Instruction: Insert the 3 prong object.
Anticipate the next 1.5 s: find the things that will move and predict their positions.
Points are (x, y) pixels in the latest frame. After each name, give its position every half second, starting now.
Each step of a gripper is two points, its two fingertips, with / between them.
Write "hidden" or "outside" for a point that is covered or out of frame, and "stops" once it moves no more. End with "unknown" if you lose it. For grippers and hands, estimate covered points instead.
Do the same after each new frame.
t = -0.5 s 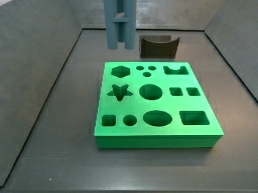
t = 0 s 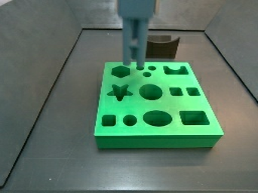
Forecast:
blue three-prong peg: (135, 25) (148, 35) (150, 34) (146, 34)
robot gripper: (117, 11)/(156, 14) (131, 27)/(167, 30) (136, 24)/(167, 31) (134, 23)/(159, 33)

